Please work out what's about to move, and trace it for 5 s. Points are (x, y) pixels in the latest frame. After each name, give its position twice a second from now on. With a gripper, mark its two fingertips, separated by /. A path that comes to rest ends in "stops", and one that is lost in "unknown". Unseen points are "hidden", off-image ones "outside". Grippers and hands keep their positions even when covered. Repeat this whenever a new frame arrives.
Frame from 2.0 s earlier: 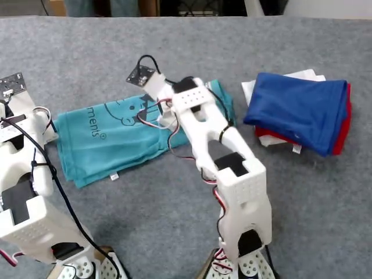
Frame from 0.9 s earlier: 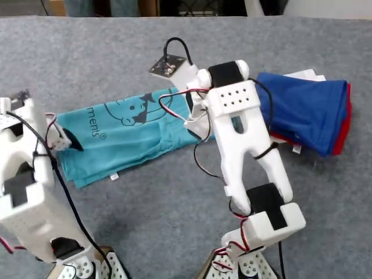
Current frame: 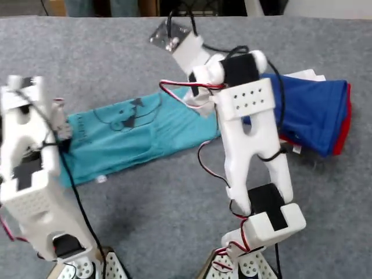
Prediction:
teal printed T-shirt: (133, 134) (130, 133) (147, 129) (160, 125) (161, 124) stops
left gripper: (66, 152)/(61, 153) (75, 131)/(71, 133) (129, 117)/(125, 118) (176, 113)/(171, 113) (165, 113)/(158, 113) (122, 118)/(113, 120) (80, 123)/(69, 126) (74, 123)/(63, 127) (75, 124)/(64, 128) (79, 128)/(69, 131) (87, 133)/(78, 136)
right gripper: (205, 115)/(211, 115) (253, 101)/(259, 101) (291, 96)/(298, 97) (301, 98)/(308, 99) (274, 101)/(281, 101) (216, 107)/(223, 107) (158, 113)/(164, 112) (165, 126)/(170, 124) (189, 128)/(195, 126) (203, 125)/(209, 123) (173, 114)/(179, 112)

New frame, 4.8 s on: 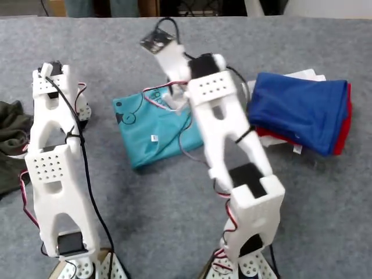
left gripper: (82, 130)/(72, 133) (94, 136)/(84, 139) (67, 134)/(57, 137) (64, 134)/(52, 138) stops
right gripper: (181, 113)/(187, 111) (164, 115)/(170, 113) (164, 121)/(170, 119) (202, 135)/(207, 133) (219, 140)/(224, 138) (173, 119)/(179, 117) (203, 139)/(209, 137) (219, 141)/(229, 139) (188, 129)/(214, 125) (179, 133)/(212, 136) (184, 128)/(203, 125)

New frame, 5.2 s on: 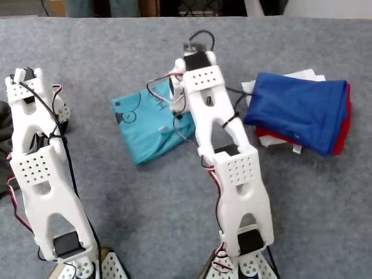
teal printed T-shirt: (162, 117) (202, 93) (286, 84) (297, 102) (304, 113) stops
dark olive printed T-shirt: (16, 145) (16, 145) (16, 145) (16, 145) (16, 145) (16, 145) (16, 145) (21, 146) (41, 146) (72, 145) (91, 151)
left gripper: (63, 133)/(49, 138) (63, 133)/(49, 138) (63, 133)/(49, 138) (63, 133)/(49, 138) (63, 133)/(49, 138) outside outside outside (90, 163)/(84, 164) (129, 164)/(122, 165) (84, 165)/(72, 171)
right gripper: (187, 118)/(196, 116) (224, 89)/(232, 88) (306, 90)/(313, 91) (329, 106)/(339, 112) (338, 113)/(351, 122) (326, 105)/(343, 114) (314, 96)/(335, 106) (291, 99)/(313, 106) (283, 102)/(304, 108) (262, 107)/(283, 111) (209, 120)/(228, 117)

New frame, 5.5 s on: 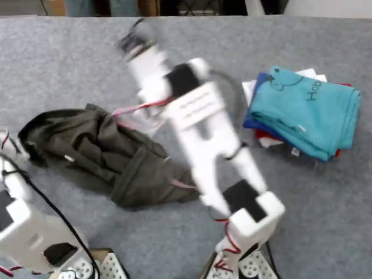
dark olive printed T-shirt: (110, 157) (110, 157) (110, 157) (109, 158) (110, 158) (114, 155) (122, 150) (131, 144) (139, 137) (128, 152) (120, 169)
left gripper: (40, 166)/(23, 177) (43, 169)/(24, 181) (40, 173)/(27, 182) (37, 179)/(31, 182) (37, 179)/(31, 182) (37, 179)/(31, 182) (44, 174)/(38, 177) (61, 162)/(56, 164) (79, 150)/(74, 152) (67, 162)/(62, 165) (62, 182)/(50, 186)
right gripper: (156, 133)/(173, 123) (135, 161)/(154, 147) (131, 164)/(144, 154) (130, 167)/(137, 163) (134, 163)/(140, 159) (157, 141)/(163, 137) (189, 114)/(196, 112) (209, 114)/(215, 112) (229, 114)/(235, 113) (224, 123)/(230, 122) (235, 129)/(241, 130)

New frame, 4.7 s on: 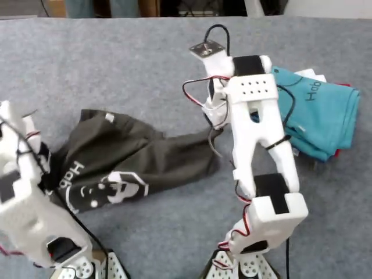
dark olive printed T-shirt: (119, 164) (121, 173) (121, 173) (121, 173) (121, 173) (121, 173) (121, 173) (112, 164) (98, 148) (87, 135) (87, 136)
left gripper: (55, 173)/(49, 177) (67, 187)/(51, 193) (68, 131)/(42, 143) (101, 116)/(82, 123) (102, 126)/(89, 130) (103, 127)/(93, 130) (103, 128)/(97, 130) (91, 117)/(86, 119) (71, 98)/(66, 101) (56, 83)/(49, 86) (66, 91)/(53, 98)
right gripper: (216, 129)/(222, 128) (248, 130)/(253, 131) (244, 128)/(250, 130) (244, 128)/(250, 130) (244, 128)/(250, 130) (244, 128)/(250, 130) (244, 128)/(250, 130) (242, 128)/(252, 132) (240, 127)/(255, 134) (239, 126)/(257, 136) (229, 132)/(247, 139)

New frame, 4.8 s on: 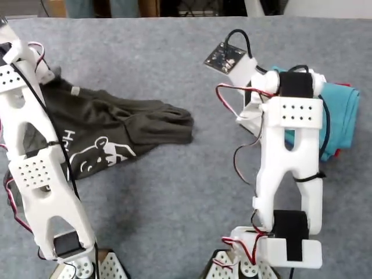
dark olive printed T-shirt: (87, 135) (87, 137) (88, 137) (85, 134) (71, 129) (95, 135) (139, 152) (130, 150) (133, 154) stops
left gripper: (58, 83)/(49, 87) (78, 103)/(58, 115) (56, 136)/(50, 139) (28, 123)/(22, 126) outside outside outside (39, 77)/(31, 84) (55, 74)/(45, 86) (66, 93)/(51, 106) (78, 123)/(61, 133)
right gripper: (241, 125)/(259, 135) (212, 144)/(229, 145) (183, 152)/(199, 144) (177, 132)/(185, 129) (171, 92)/(177, 94) (217, 65)/(226, 58) (232, 47)/(242, 37) (167, 33)/(176, 30) (166, 66)/(178, 63) (162, 109)/(179, 104) (162, 137)/(180, 129)

